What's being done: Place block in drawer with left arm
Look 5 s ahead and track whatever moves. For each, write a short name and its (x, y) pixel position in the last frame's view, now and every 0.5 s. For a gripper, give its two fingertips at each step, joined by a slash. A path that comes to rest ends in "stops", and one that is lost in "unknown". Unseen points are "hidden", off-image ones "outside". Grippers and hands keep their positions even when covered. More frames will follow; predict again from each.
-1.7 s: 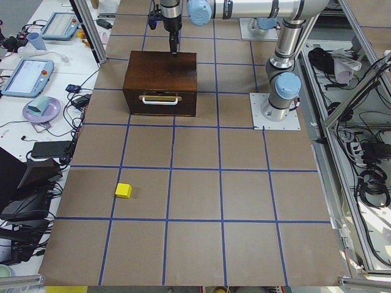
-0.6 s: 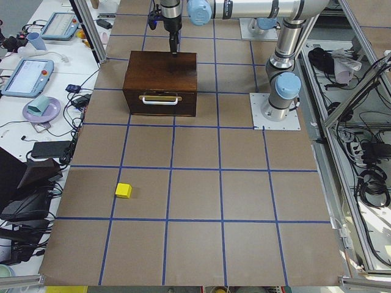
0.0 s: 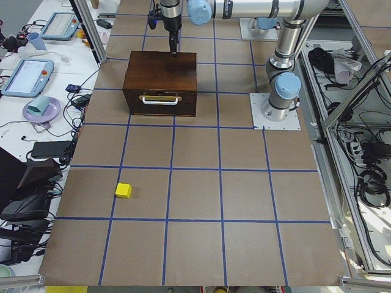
robot's left gripper: (175, 57)/(176, 45) (174, 57)/(175, 44) (165, 75)/(165, 61) (157, 98)/(158, 82) (155, 114)/(155, 97) (156, 118)/(156, 101) (159, 119)/(159, 102) stops

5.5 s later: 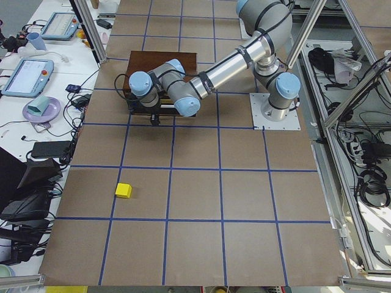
wooden drawer with white handle: (160, 100) (160, 101) (159, 103) (159, 103) (159, 105) (159, 106) (159, 107) (159, 109) stops
robot's left gripper: (158, 123)/(159, 106) (157, 125)/(158, 109) (156, 127)/(157, 110) (156, 128)/(157, 111) (154, 130)/(156, 114) (154, 132)/(156, 116) (154, 135)/(156, 119) (153, 137)/(155, 121) (152, 139)/(155, 123) (153, 143)/(156, 127) (153, 143)/(156, 126)

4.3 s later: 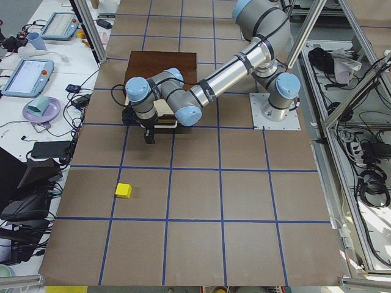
robot's left gripper: (153, 143)/(156, 126) (154, 143)/(156, 127) (152, 141)/(155, 125) (149, 143)/(152, 126) (139, 156)/(145, 139) (132, 177)/(139, 159) (131, 192)/(137, 174) (126, 198)/(132, 180) (123, 200)/(129, 182) (121, 201)/(126, 184) (121, 198)/(125, 186)

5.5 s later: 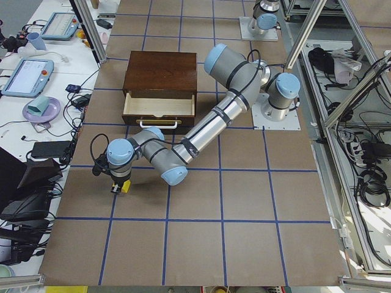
yellow block: (123, 186) (127, 150) (134, 119) (145, 103) (150, 104) (155, 105) (157, 107) stops
robot's left gripper: (119, 191)/(124, 181) (120, 160)/(125, 149) (131, 122)/(134, 111) (145, 108)/(146, 98) (155, 106)/(154, 97) (154, 110)/(154, 101) (157, 112)/(157, 102) (157, 113)/(157, 97) (159, 106)/(159, 89) (161, 90)/(161, 75) (163, 70)/(162, 56)

